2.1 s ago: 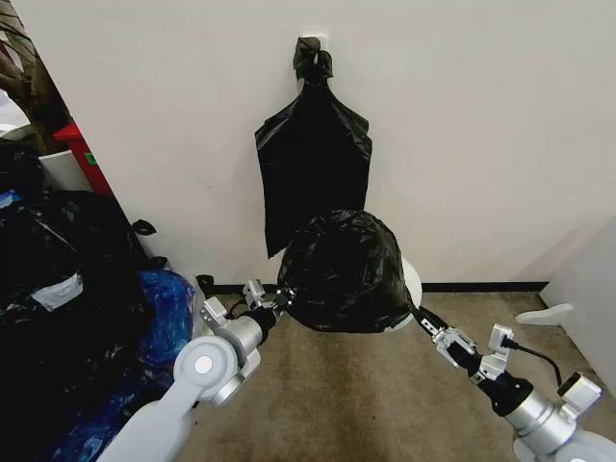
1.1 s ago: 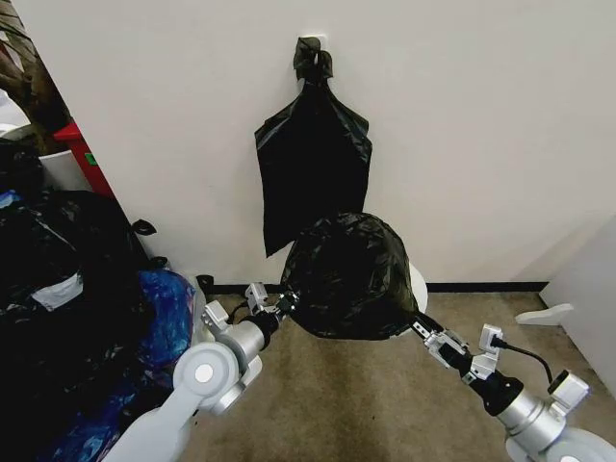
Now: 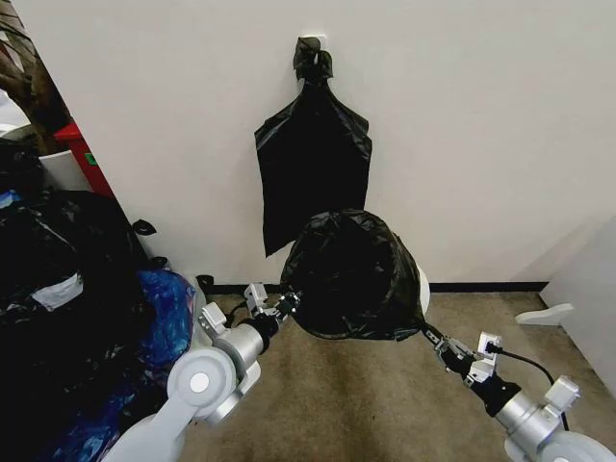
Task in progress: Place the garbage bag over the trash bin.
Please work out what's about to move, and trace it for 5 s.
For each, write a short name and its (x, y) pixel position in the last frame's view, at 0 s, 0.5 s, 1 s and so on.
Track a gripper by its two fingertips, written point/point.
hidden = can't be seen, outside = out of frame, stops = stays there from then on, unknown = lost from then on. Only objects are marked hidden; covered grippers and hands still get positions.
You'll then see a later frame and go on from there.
black garbage bag: (351, 277) (345, 285) (327, 293) (334, 310) (336, 318) (338, 320) (341, 320) (350, 325) (351, 328) (344, 324) (345, 318)
white trash bin: (356, 279) (347, 286) (327, 295) (333, 311) (336, 320) (337, 322) (340, 323) (349, 328) (349, 330) (343, 327) (344, 320)
robot's left gripper: (304, 289)/(304, 289) (298, 287)/(298, 287) (286, 292)/(286, 291) (291, 296)/(291, 296) (291, 303)/(292, 303) (289, 301)/(290, 301) (291, 300)/(292, 300) (298, 306)/(299, 306) (302, 306)/(302, 306) (291, 304)/(292, 304) (291, 297)/(291, 297)
robot's right gripper: (419, 320)/(419, 320) (417, 318)/(408, 320) (435, 288)/(402, 297) (368, 282)/(342, 288) (331, 306)/(327, 305) (334, 309)/(334, 309) (339, 307)/(339, 307) (338, 305)/(338, 305) (344, 305)/(344, 305) (325, 312)/(325, 312) (322, 322)/(322, 322)

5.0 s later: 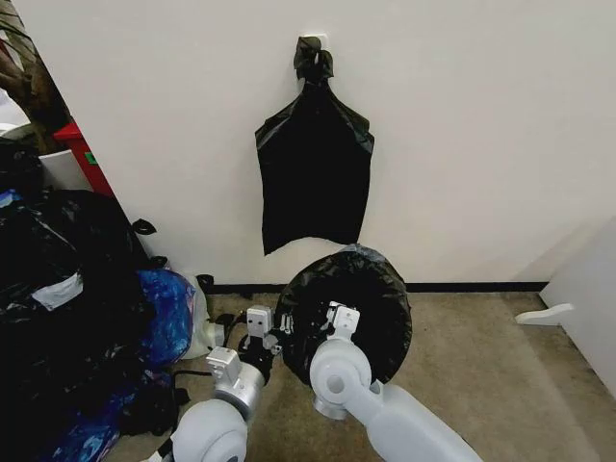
robot's right gripper: (322, 322)/(322, 322) (326, 296)/(326, 296) (336, 298)/(336, 297) (327, 298)/(327, 298) (330, 289)/(330, 289) (320, 303)/(320, 302) (314, 304)/(314, 304) (334, 314)/(334, 314) (330, 299)/(330, 299) (335, 298)/(335, 298) (318, 303)/(318, 303)

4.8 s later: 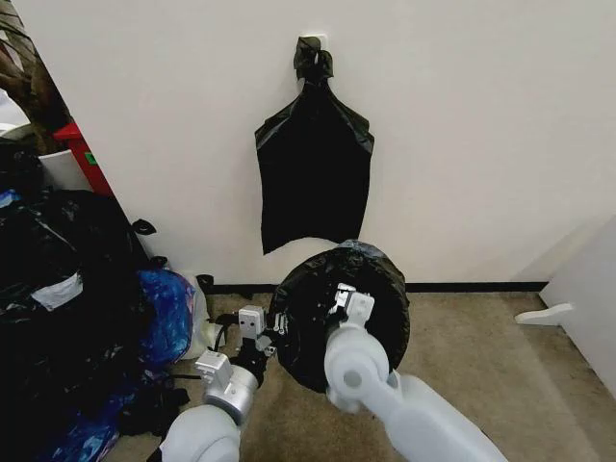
black garbage bag: (340, 318) (325, 320) (318, 322) (337, 325) (342, 324) (344, 324) (347, 326) (353, 334) (359, 341) (360, 343) (341, 320)
white trash bin: (339, 320) (325, 322) (318, 323) (335, 327) (340, 327) (342, 327) (345, 328) (351, 335) (357, 343) (358, 344) (341, 321)
robot's left gripper: (286, 296)/(286, 296) (272, 301)/(272, 301) (274, 310)/(275, 310) (288, 304)/(289, 304) (291, 299)/(291, 299) (296, 297)/(296, 297) (292, 300)/(293, 300) (301, 307)/(302, 307) (313, 311)/(314, 312) (307, 303)/(307, 303) (281, 312)/(281, 311)
robot's right gripper: (325, 300)/(325, 300) (308, 303)/(307, 303) (346, 252)/(341, 252) (400, 229)/(386, 223) (412, 270)/(390, 260) (419, 280)/(393, 273) (416, 269)/(388, 263) (401, 267)/(374, 261) (413, 285)/(386, 276) (414, 274)/(389, 262) (416, 264)/(393, 257)

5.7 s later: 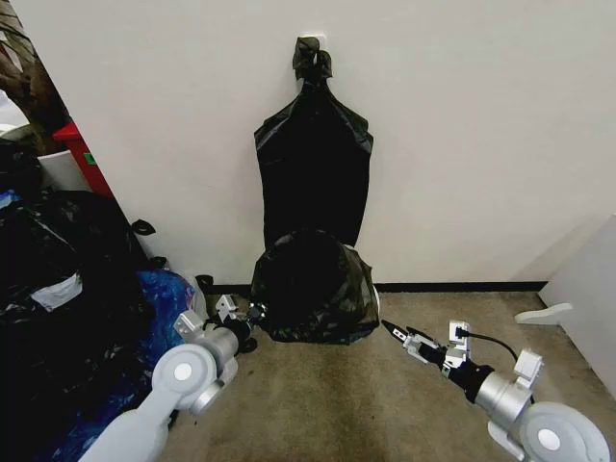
black garbage bag: (314, 289) (317, 287) (320, 288) (321, 295) (317, 312) (332, 333) (344, 340) (341, 350) (351, 352) stops
white trash bin: (318, 290) (321, 288) (326, 290) (327, 298) (319, 314) (332, 334) (344, 342) (341, 352) (349, 356) stops
robot's left gripper: (270, 301)/(270, 301) (273, 300)/(273, 300) (278, 301)/(279, 301) (278, 309)/(279, 308) (268, 313)/(268, 313) (293, 331)/(293, 331) (304, 336)/(305, 336) (298, 343)/(299, 343) (296, 338)/(311, 334) (277, 340)/(309, 332) (272, 344)/(304, 335)
robot's right gripper: (404, 326)/(386, 320) (391, 322)/(374, 310) (399, 331)/(381, 320) (399, 345)/(380, 343) (428, 344)/(403, 349) (480, 327)/(444, 329) (480, 324)/(442, 324) (480, 322)/(442, 321) (472, 320)/(435, 320) (467, 317)/(431, 317) (459, 304)/(422, 305)

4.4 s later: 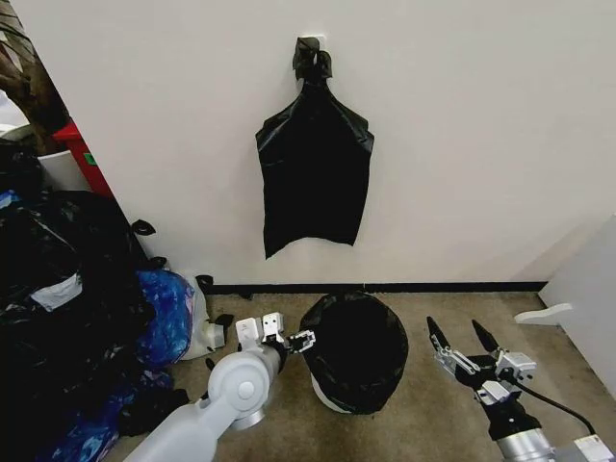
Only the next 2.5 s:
robot's left gripper: (284, 339)/(313, 331) (272, 342)/(304, 334) (264, 331)/(298, 325) (208, 259)/(249, 269) (145, 311)/(192, 314) (170, 323)/(216, 325)
robot's right gripper: (469, 319)/(432, 319) (460, 307)/(423, 309) (466, 292)/(427, 292) (478, 290)/(432, 292) (470, 317)/(423, 319) (479, 331)/(431, 331)

